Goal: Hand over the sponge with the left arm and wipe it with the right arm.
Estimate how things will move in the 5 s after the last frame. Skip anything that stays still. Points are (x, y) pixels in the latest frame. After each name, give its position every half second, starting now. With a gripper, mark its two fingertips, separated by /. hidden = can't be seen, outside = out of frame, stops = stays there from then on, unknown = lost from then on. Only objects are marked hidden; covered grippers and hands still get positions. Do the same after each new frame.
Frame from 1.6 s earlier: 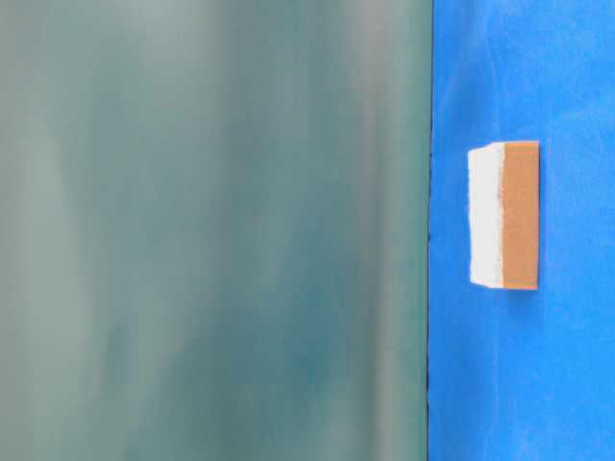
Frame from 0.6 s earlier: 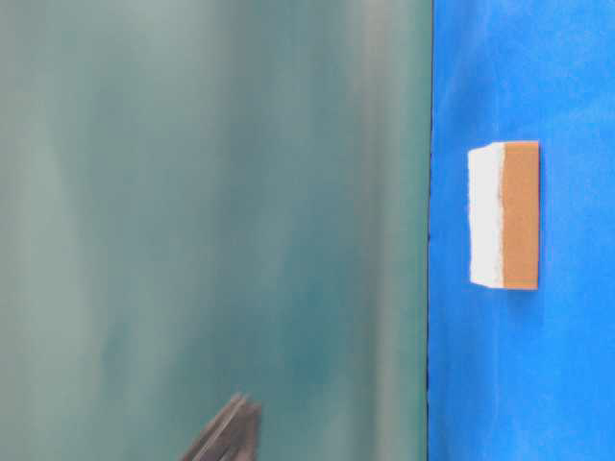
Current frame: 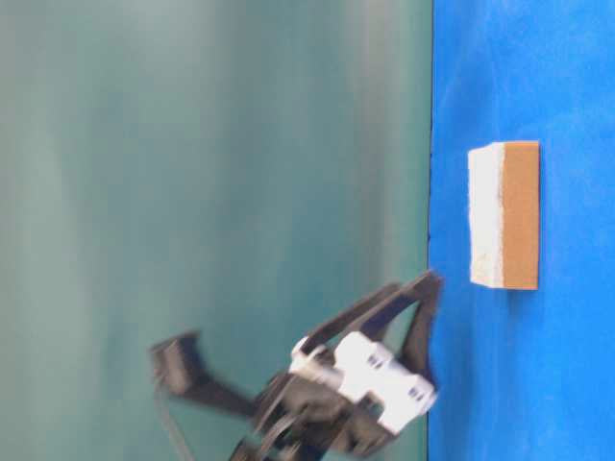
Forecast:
orange and white sponge: (504, 215) (504, 215) (503, 216) (477, 219) (374, 219) (363, 210) (367, 212) (369, 213) (391, 223) (400, 223) (404, 219)
left gripper: (439, 275)/(397, 285) (485, 256)/(445, 266) (519, 242)/(485, 250) (484, 247)/(464, 251) (377, 251)/(363, 254) (370, 247)/(358, 250) (372, 250)/(360, 253) (373, 251)/(361, 253) (378, 254)/(367, 257) (370, 260)/(359, 259) (359, 266)/(346, 260)
right gripper: outside outside outside outside outside outside (227, 45)/(219, 51) (314, 172)/(299, 177) (379, 212)/(362, 211) (396, 211)/(379, 208) (401, 205)/(385, 202)

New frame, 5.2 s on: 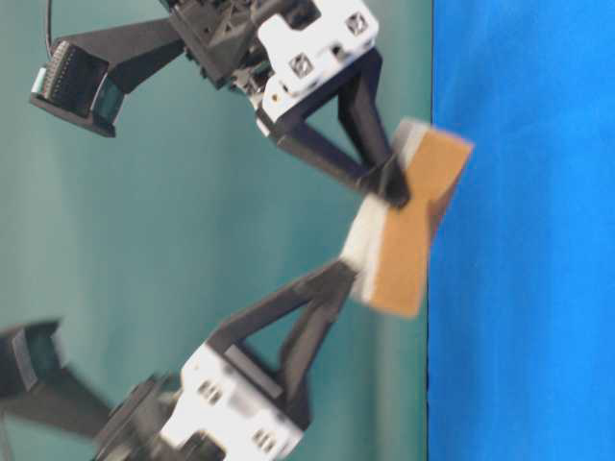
orange and white sponge: (406, 217) (392, 191) (435, 185) (538, 201) (582, 208) (527, 198) (538, 209) (597, 230) (580, 202) (522, 184) (568, 199)
left gripper: (354, 268)/(341, 261) (245, 403)/(232, 397) (205, 459)/(194, 455) (209, 459)/(201, 456) stops
right gripper: (404, 203)/(387, 199) (393, 176)/(379, 174) (435, 171)/(420, 169) (541, 191)/(523, 188) (581, 202)/(563, 199) (524, 194)/(509, 191) (554, 199)/(538, 196) (604, 197)/(601, 194) (581, 188)/(567, 185) (521, 177)/(507, 174) (583, 187)/(564, 184)

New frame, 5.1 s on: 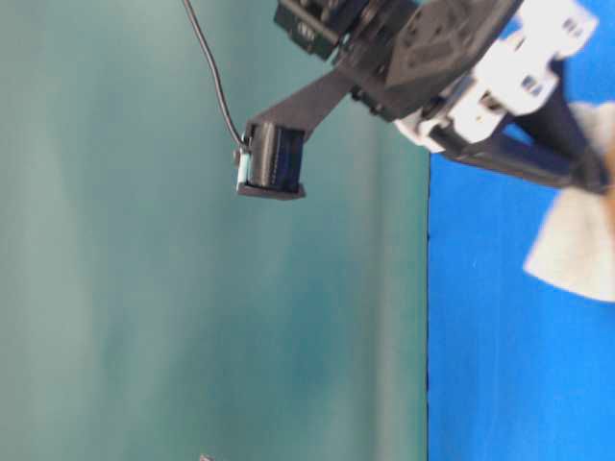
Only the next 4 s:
orange and white sponge: (586, 204) (611, 216) (569, 196) (562, 196) (563, 198) (570, 199) stops
right gripper: (605, 191)/(584, 187) (613, 183)/(613, 181) (568, 189)/(551, 187) (563, 190)/(542, 187) (578, 191)/(531, 185) (484, 180)/(445, 179) (395, 151)/(366, 155) (307, 116)/(289, 126) (237, 88)/(228, 103)

